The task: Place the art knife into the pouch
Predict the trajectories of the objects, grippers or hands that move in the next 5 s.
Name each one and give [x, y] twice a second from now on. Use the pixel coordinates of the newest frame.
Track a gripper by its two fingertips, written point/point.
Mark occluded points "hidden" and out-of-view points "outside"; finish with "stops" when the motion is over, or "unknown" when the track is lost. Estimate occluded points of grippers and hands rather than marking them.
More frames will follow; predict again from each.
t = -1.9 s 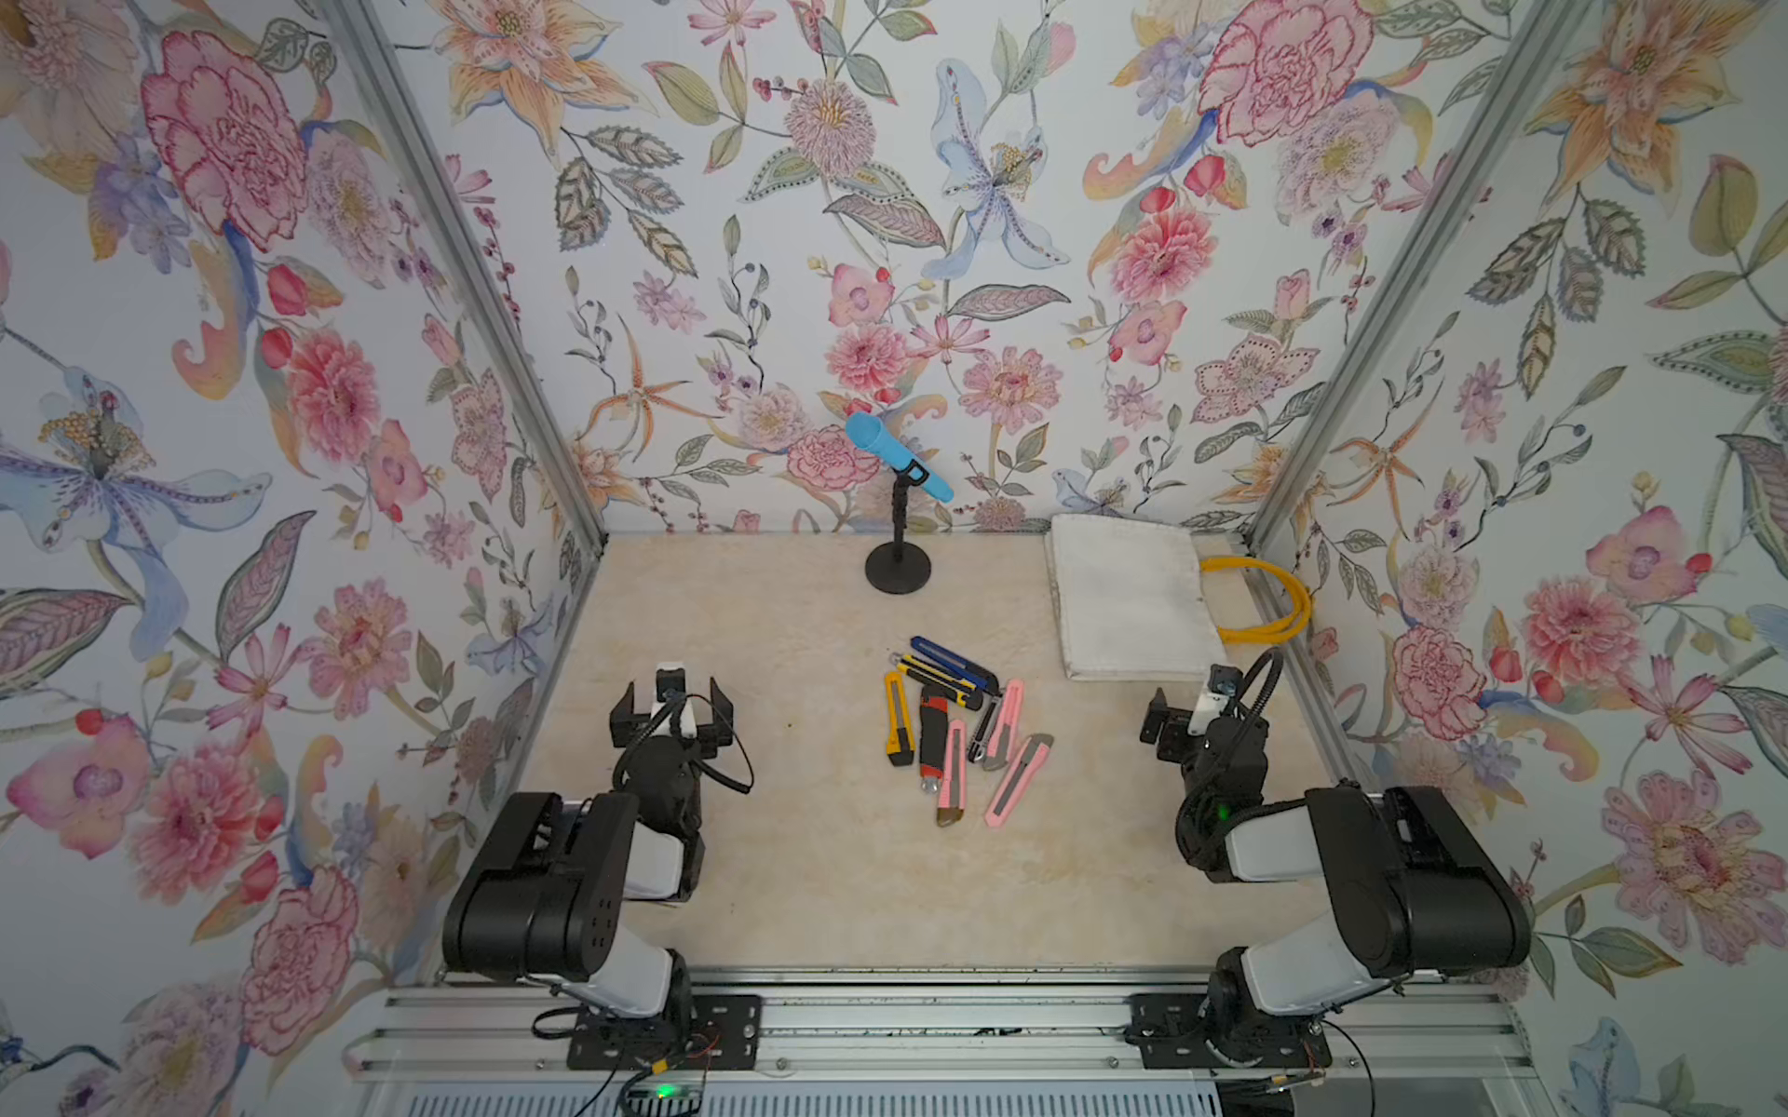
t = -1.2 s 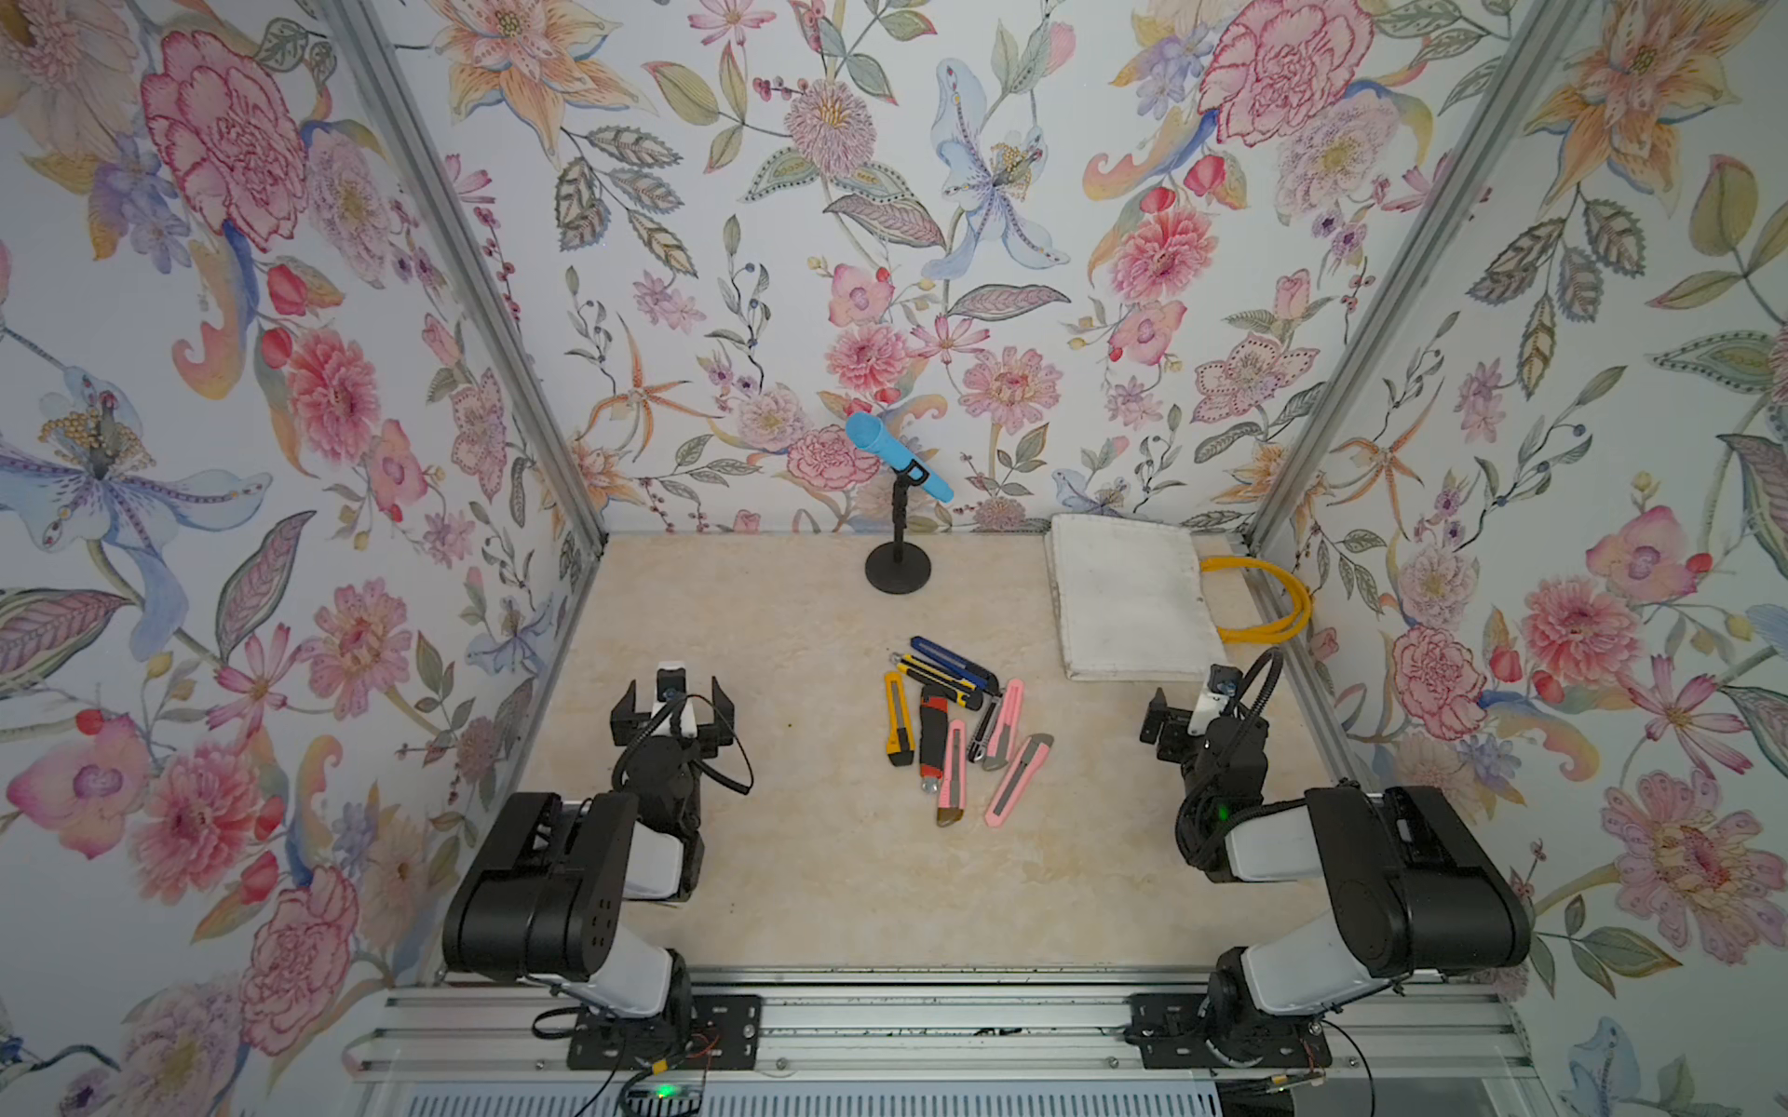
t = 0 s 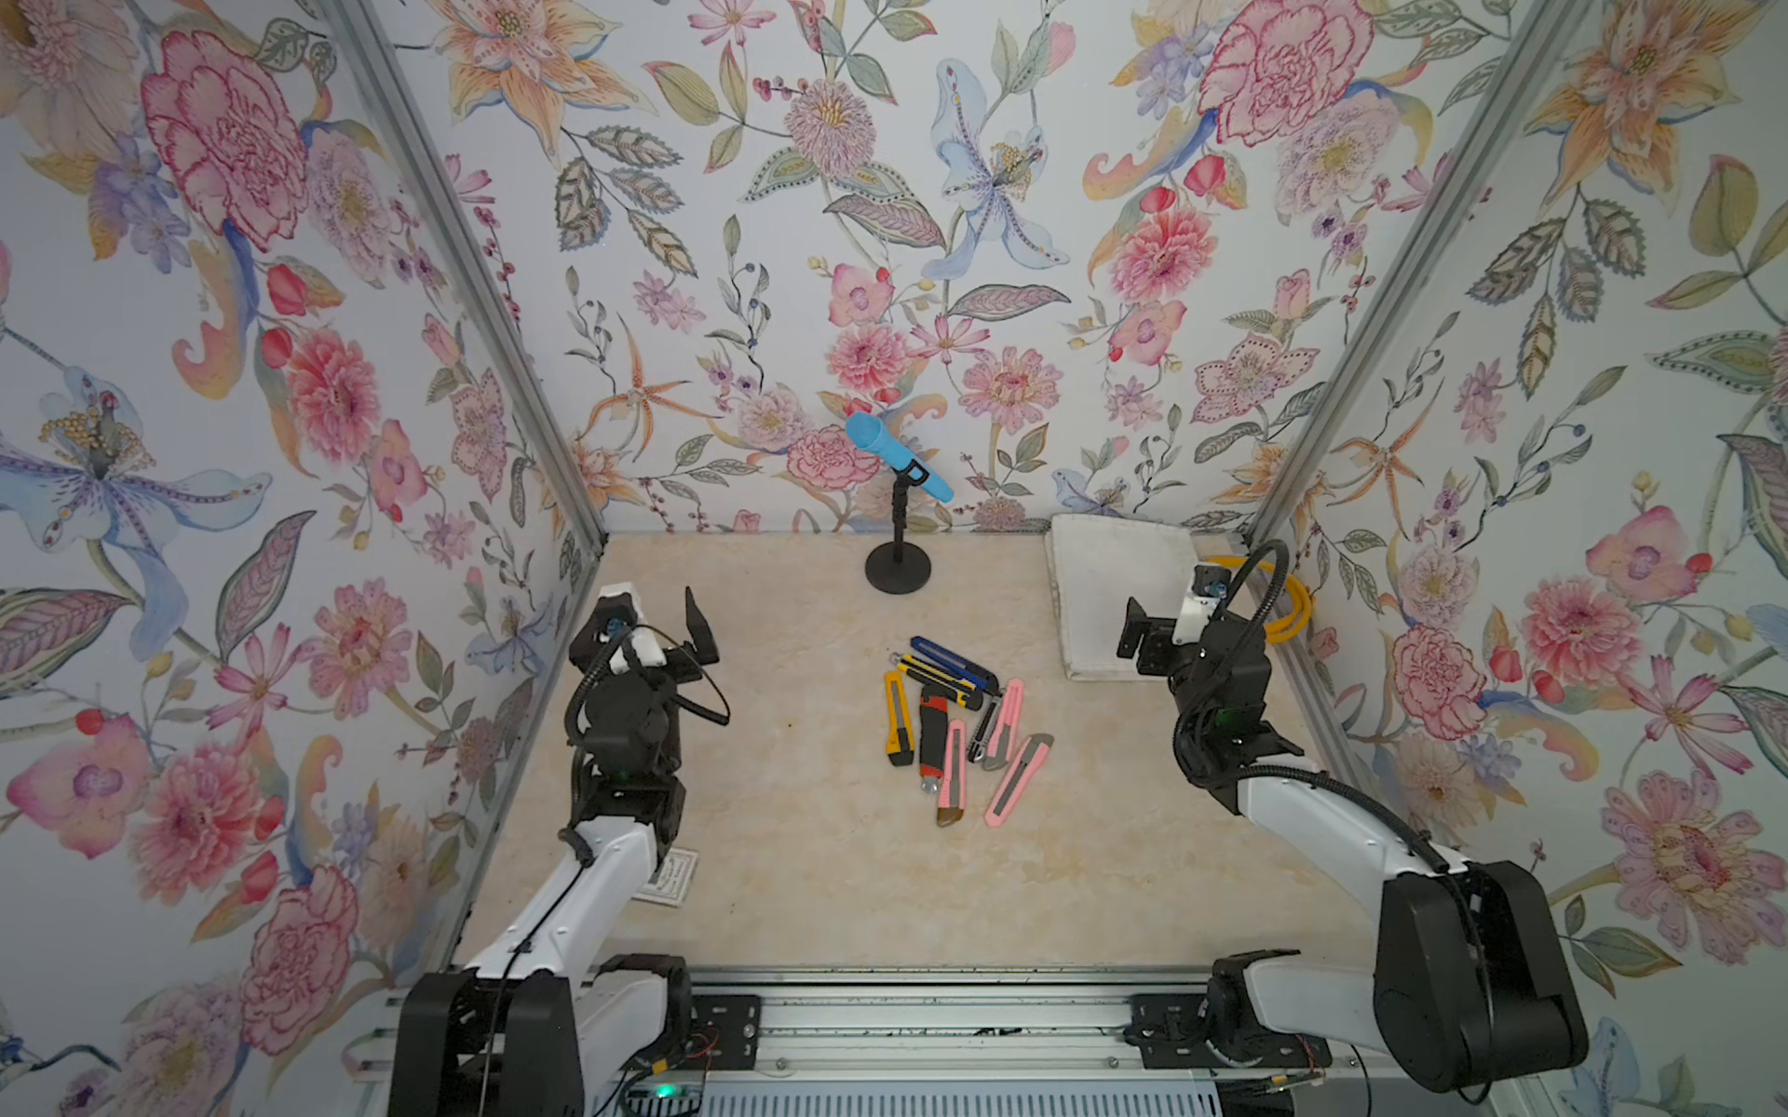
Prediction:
robot's left gripper: [607, 608]/[690, 593] [758, 547]/[817, 525] [811, 516]/[852, 505] [800, 509]/[843, 502] [771, 520]/[827, 502] [792, 590]/[851, 570] [863, 672]/[922, 664] [870, 706]/[920, 702] [862, 699]/[904, 698] [853, 693]/[899, 698] [861, 656]/[918, 661]
robot's right gripper: [1130, 604]/[1205, 608] [975, 546]/[1025, 568] [956, 519]/[1001, 550] [971, 539]/[1017, 576] [927, 533]/[987, 559] [1000, 565]/[1056, 600] [1075, 620]/[1130, 658] [1095, 624]/[1148, 661] [1105, 638]/[1157, 674] [1119, 642]/[1172, 679] [1186, 630]/[1226, 675]

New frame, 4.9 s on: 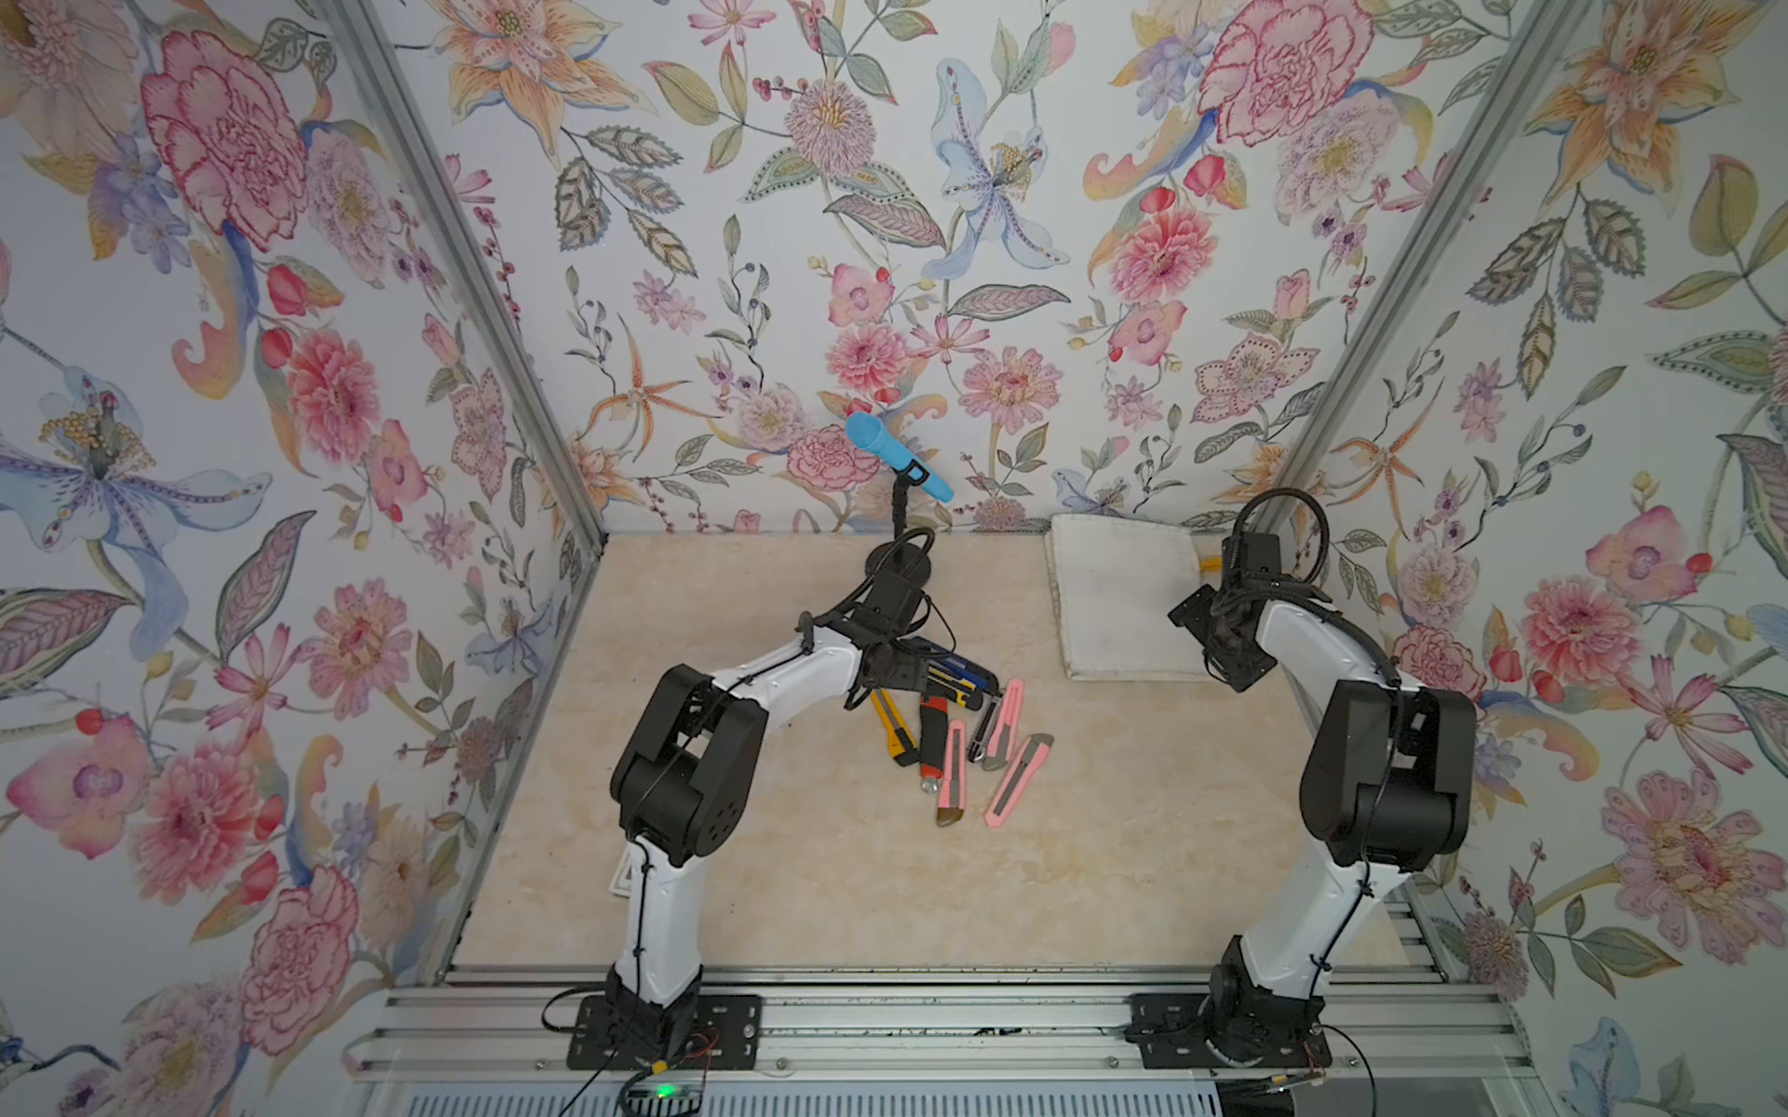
white pouch with yellow handles: [1145, 598] [1145, 598] [1144, 597] [1140, 594] [1136, 591] [1136, 578] [1150, 611] [1198, 611] [1143, 636] [1092, 662] [1112, 665]
robot's left gripper: [860, 664]/[916, 669] [863, 635]/[923, 636] [855, 640]/[915, 641] [851, 648]/[912, 649] [847, 650]/[908, 652] [848, 647]/[909, 652] [892, 529]/[953, 534] [926, 503]/[978, 504] stops
robot's right gripper: [1185, 625]/[1228, 672] [1171, 634]/[1201, 678] [1164, 649]/[1186, 690] [1171, 654]/[1178, 670] [1170, 651]/[1171, 653] [1179, 587]/[1180, 588] [1156, 573]/[1158, 573] [1192, 607]/[1194, 607] [1129, 651]/[1131, 650] [1068, 690]/[1070, 689] [1143, 659]/[1145, 659]

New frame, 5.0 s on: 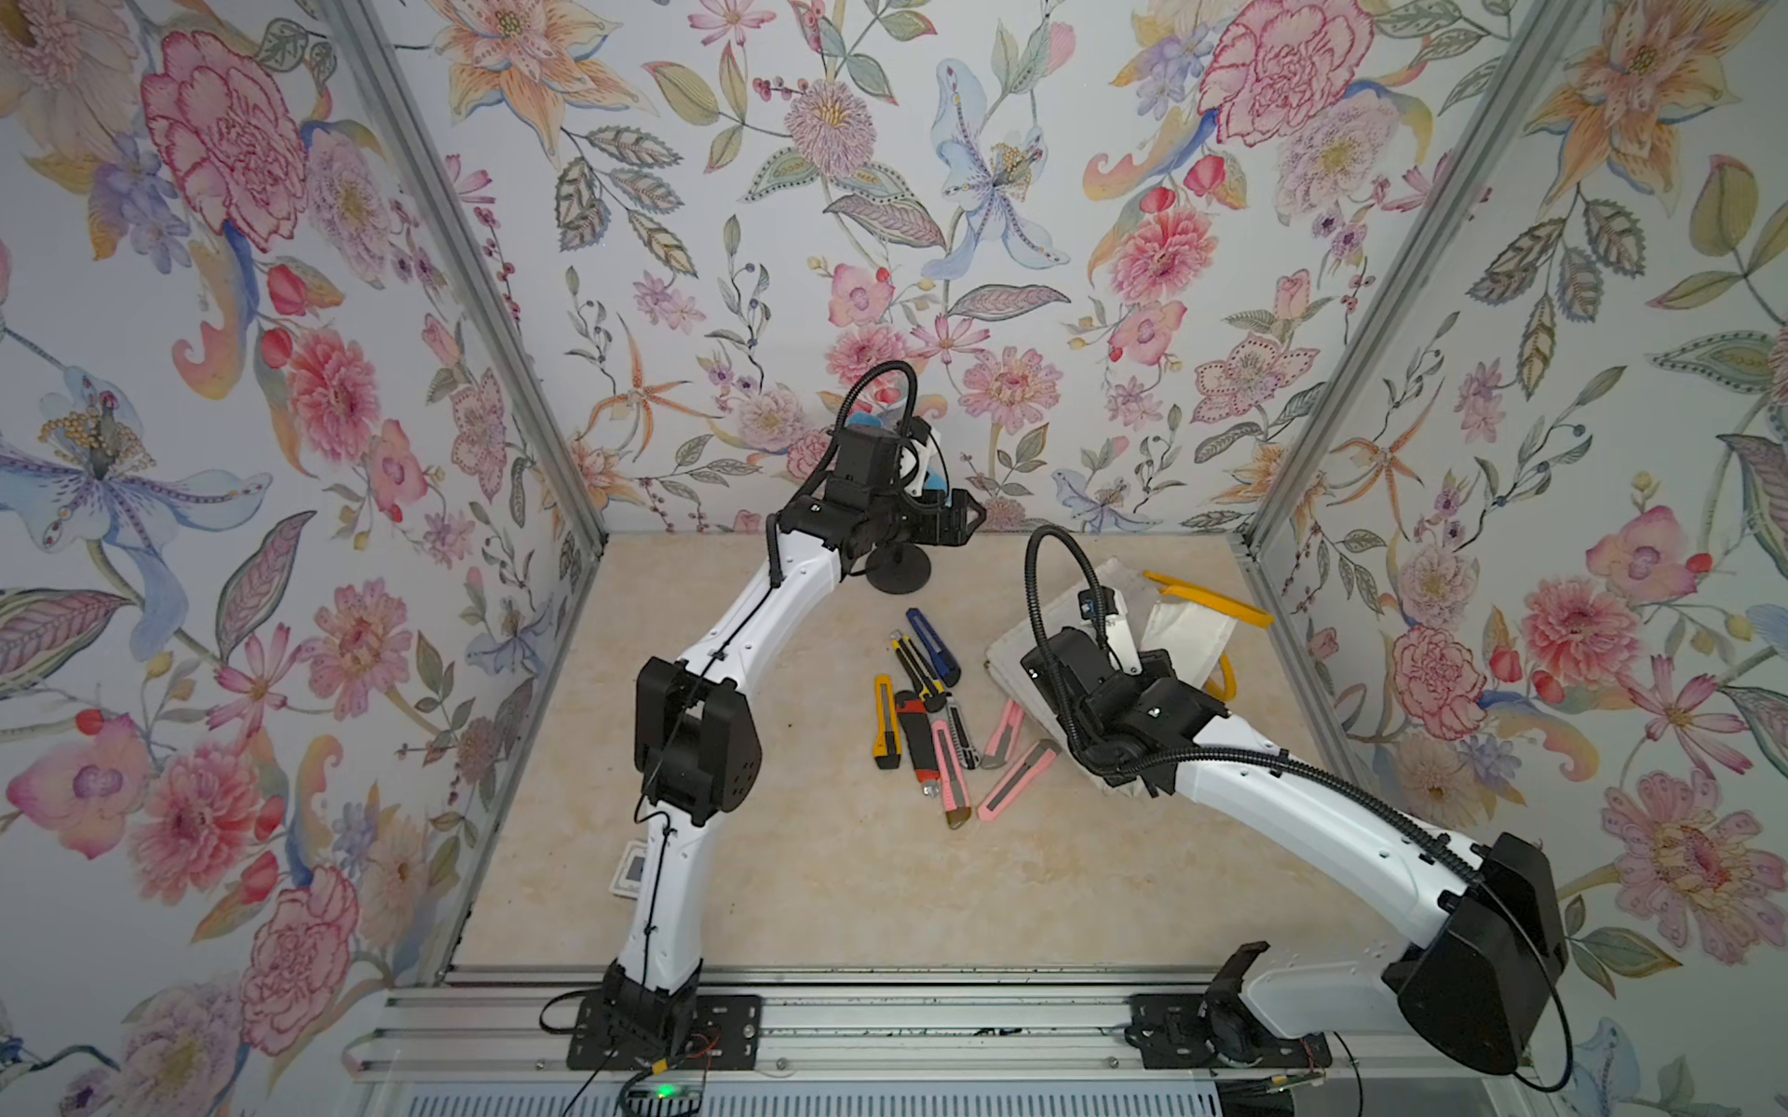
white pouch with yellow handles: [1112, 665] [1125, 612] [1054, 610] [869, 643] [781, 688] [724, 738] [714, 767] stops
robot's left gripper: [932, 512]/[985, 514] [929, 520]/[983, 523] [834, 479]/[892, 474] [739, 486]/[808, 478] [679, 509]/[757, 500] [685, 571]/[758, 561] [681, 654]/[749, 637] [713, 687]/[768, 661] [713, 707]/[768, 678] stops
robot's right gripper: [1143, 659]/[1145, 659] [1148, 593]/[1150, 593] [1075, 573]/[1077, 573] [880, 595]/[882, 595] [784, 642]/[785, 641] [763, 723]/[771, 719] [819, 707]/[843, 699] [838, 672]/[864, 665] [829, 693]/[854, 688] [804, 712]/[831, 708] [791, 734]/[809, 730]

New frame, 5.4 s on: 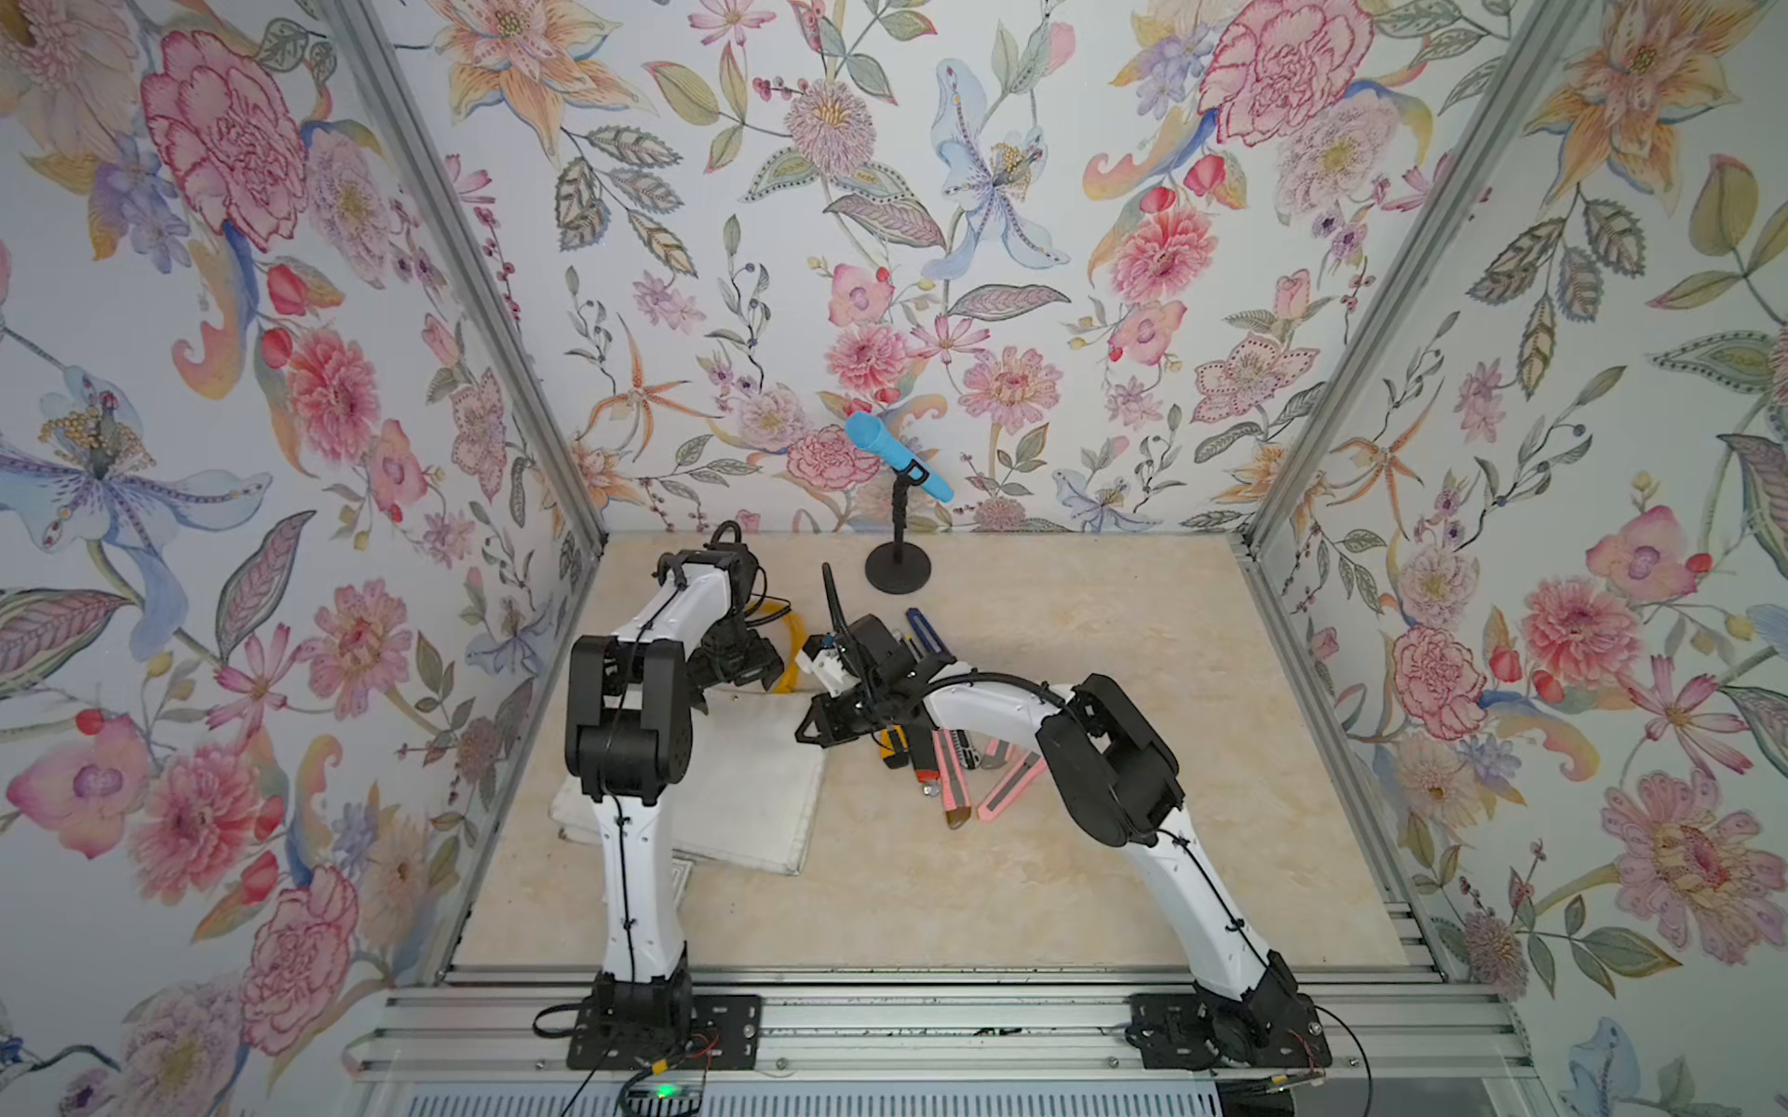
white pouch with yellow handles: [710, 771] [711, 768] [715, 762] [725, 752] [734, 741] [772, 674] [825, 580] [807, 600] [807, 598] [810, 592] [801, 579]
robot's left gripper: [707, 711]/[763, 688] [705, 709]/[760, 685] [712, 701]/[754, 683] [737, 686]/[752, 678] [753, 691]/[755, 690] [765, 632]/[767, 631] [782, 536]/[784, 536] [780, 535]/[783, 535] [774, 524]/[776, 524] [780, 523]/[782, 522] [773, 542]/[775, 541]
robot's right gripper: [795, 738]/[798, 738] [790, 724]/[791, 723] [797, 718]/[798, 717] [806, 708]/[807, 706] [809, 704]/[815, 700] [876, 576]/[913, 570] [894, 537]/[926, 540] [894, 568]/[929, 571] [917, 600]/[957, 604] [889, 640]/[922, 651] [858, 617]/[874, 624]

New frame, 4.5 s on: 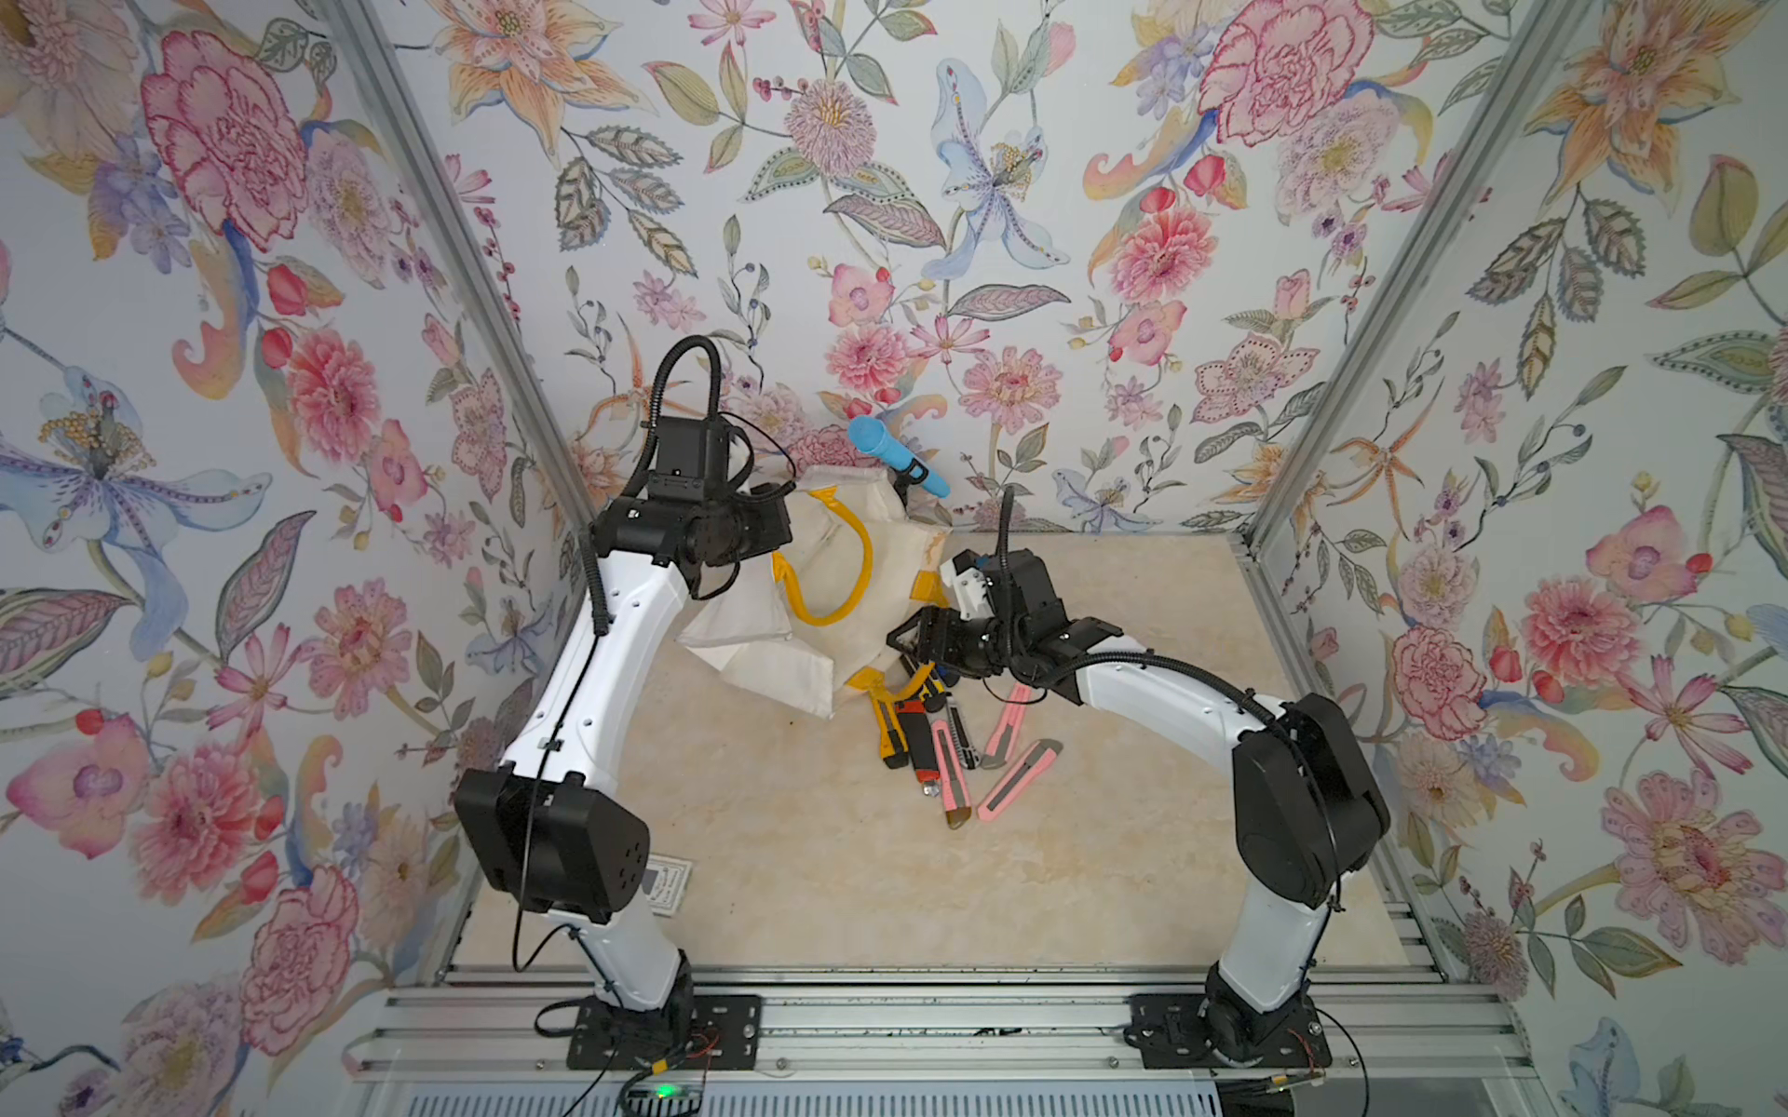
white pouch with yellow handles: [810, 592] [801, 579] [792, 566] [786, 560] [790, 583] [794, 605] [798, 619] [792, 619] [781, 612] [771, 605] [767, 616]
robot's left gripper: [780, 523]/[782, 522] [773, 542]/[775, 541] [718, 601]/[721, 598] [700, 596]/[734, 563] [686, 611]/[722, 576] [711, 664]/[745, 621] [717, 736]/[755, 692] [706, 729]/[746, 688] [716, 687]/[741, 667] [688, 644]/[692, 643] [625, 665]/[630, 664]
robot's right gripper: [889, 640]/[922, 651] [858, 617]/[874, 624] [851, 577]/[852, 577] [820, 546]/[821, 546] [830, 552]/[831, 552] [824, 546]/[825, 545] [818, 552]/[820, 551] [818, 526]/[819, 526] [821, 526]/[822, 526] [856, 526]/[857, 527] [881, 549]/[883, 549]

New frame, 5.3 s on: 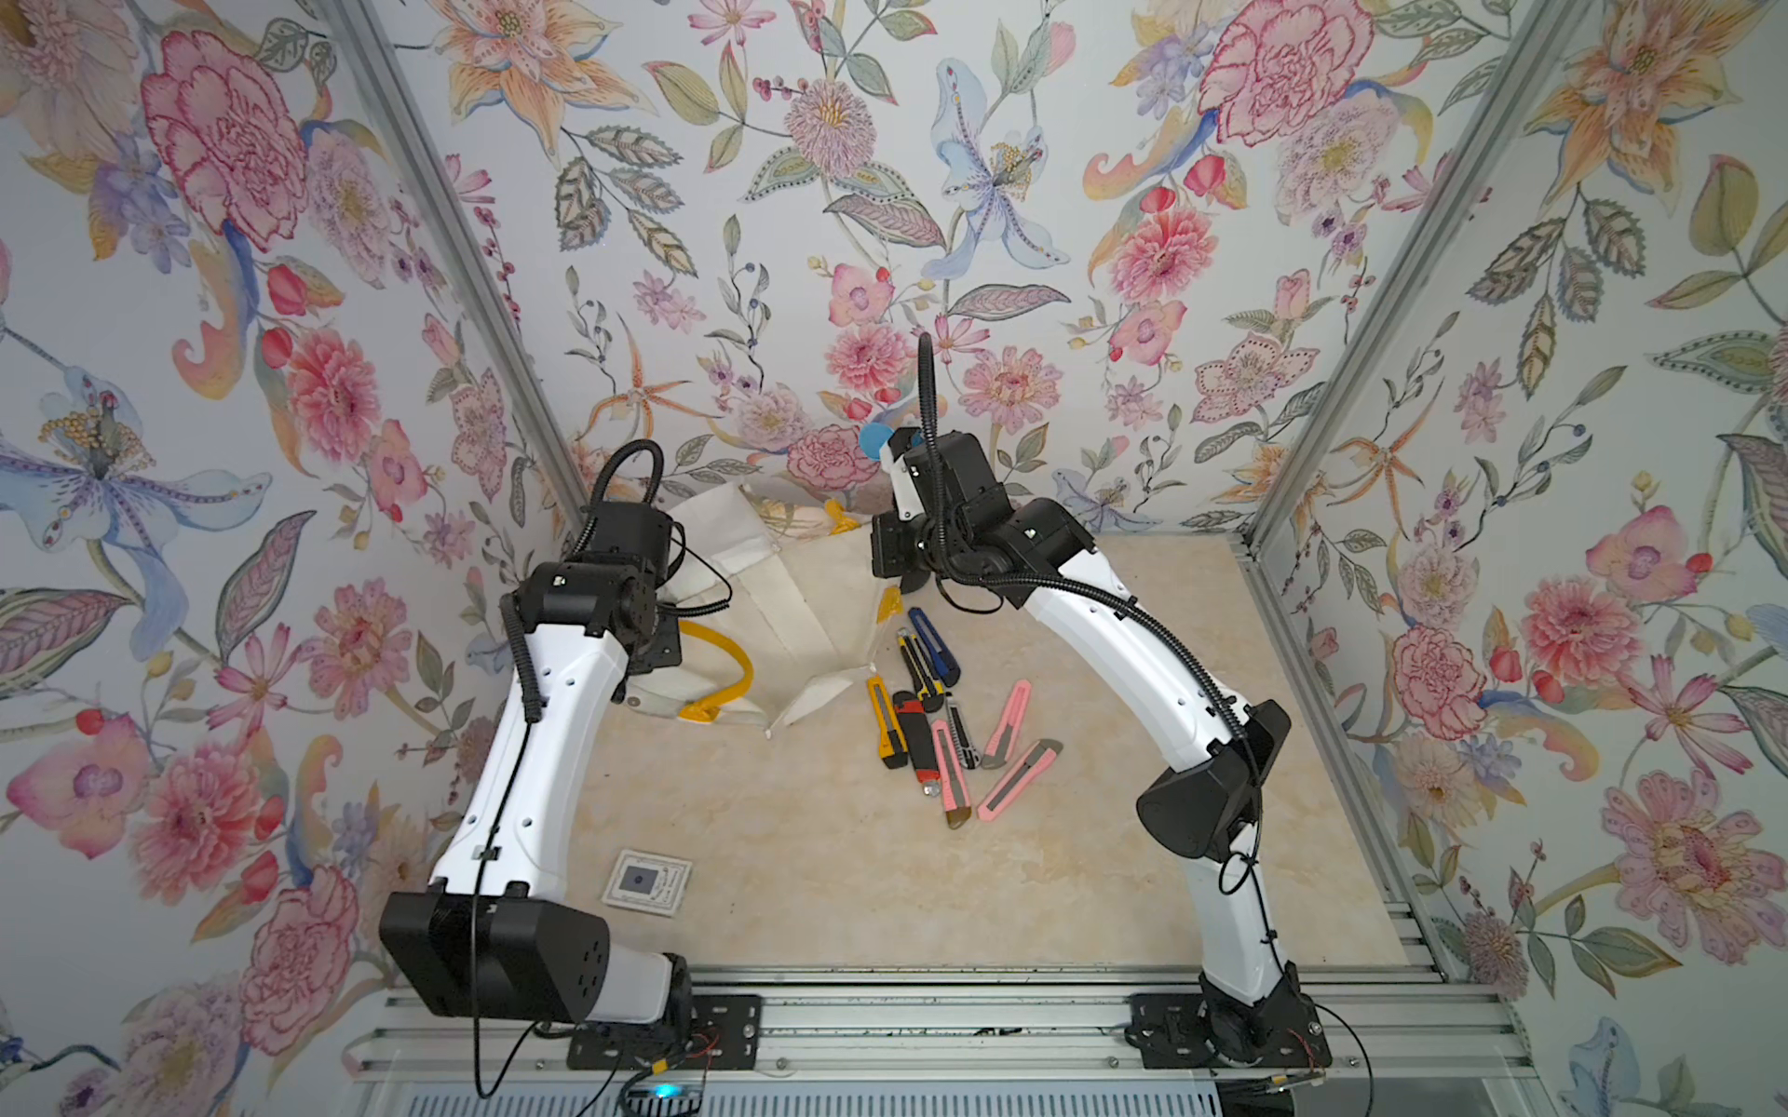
white pouch with yellow handles: [760, 606] [779, 617] [799, 631] stops
robot's left gripper: [620, 655]/[625, 655] [690, 658]/[695, 657] [697, 629]/[751, 613] [724, 670]/[754, 659] [678, 639]/[681, 639] [695, 667]/[697, 667] [702, 645]/[705, 645] [709, 639]/[712, 639] stops
robot's right gripper: [876, 538]/[878, 537] [863, 576]/[864, 576] [851, 597]/[852, 597] [855, 599]/[857, 599] [885, 607]/[886, 607] [851, 584]/[870, 584] [859, 565]/[892, 565] [949, 613]/[985, 613] [934, 635]/[967, 630] [926, 651]/[958, 645] [934, 655]/[951, 651]

